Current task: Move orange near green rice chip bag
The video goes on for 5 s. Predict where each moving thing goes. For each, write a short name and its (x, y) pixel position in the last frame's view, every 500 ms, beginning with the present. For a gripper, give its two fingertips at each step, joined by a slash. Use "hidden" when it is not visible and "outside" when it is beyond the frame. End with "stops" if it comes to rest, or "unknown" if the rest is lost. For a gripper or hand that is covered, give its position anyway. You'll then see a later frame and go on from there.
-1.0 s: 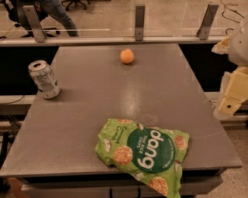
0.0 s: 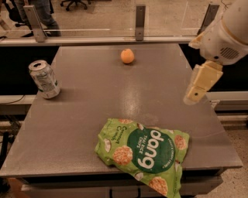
orange: (127, 56) (127, 56) (127, 56) (127, 56) (127, 56) (127, 56) (127, 56) (127, 56) (127, 54) (126, 48) (129, 50)
robot gripper: (188, 101)/(190, 45) (164, 85)/(173, 34) (154, 79)/(166, 31) (137, 73)/(156, 32) (122, 69)/(145, 35) (113, 67)/(137, 39) (115, 65)/(133, 44) (117, 61)/(128, 48) (120, 58)/(125, 49) (119, 54)/(125, 44) (122, 56)/(128, 45)

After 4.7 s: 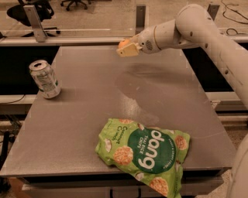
orange: (125, 46) (130, 52) (136, 57) (146, 62) (165, 69) (178, 83) (178, 94) (174, 102) (172, 108) (172, 112) (172, 116)
robot gripper: (118, 52)/(124, 42) (123, 58)/(129, 47) (129, 63)/(134, 52) (139, 69)/(144, 58) (158, 77)/(162, 64) (172, 91)/(176, 78) (173, 103)/(174, 90) (170, 112)/(167, 99) (169, 117)/(164, 102) (173, 124)/(163, 102) (184, 134)/(164, 95)

